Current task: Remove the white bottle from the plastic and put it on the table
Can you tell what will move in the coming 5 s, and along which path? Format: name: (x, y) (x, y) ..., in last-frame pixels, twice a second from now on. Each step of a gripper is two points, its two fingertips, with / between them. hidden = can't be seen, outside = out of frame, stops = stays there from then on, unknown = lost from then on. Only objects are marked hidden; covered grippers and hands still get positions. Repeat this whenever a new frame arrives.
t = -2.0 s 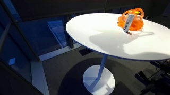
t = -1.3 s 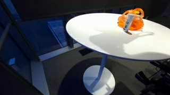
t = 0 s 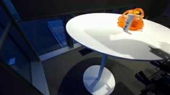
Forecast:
black robot gripper: outside (144, 1)/(153, 0) (140, 4)/(150, 3) (142, 5)/(152, 5) (142, 6)/(152, 5) (143, 7)/(152, 7) (140, 13)/(149, 13) (137, 15)/(146, 15) (135, 15)/(144, 15) (134, 15)/(142, 15) (135, 15)/(141, 15)

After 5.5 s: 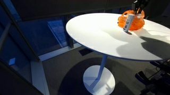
white bottle with orange label: (136, 20) (141, 11) (144, 5) (142, 6) (134, 3) (126, 3) (119, 11) (113, 19) (114, 22) (114, 24) (114, 25)
black robot gripper: (135, 15)/(140, 15) (138, 8)/(143, 8) outside (143, 1)/(148, 1) outside outside outside (112, 13)/(117, 13) (113, 18)/(117, 16) (113, 18)/(118, 15) outside

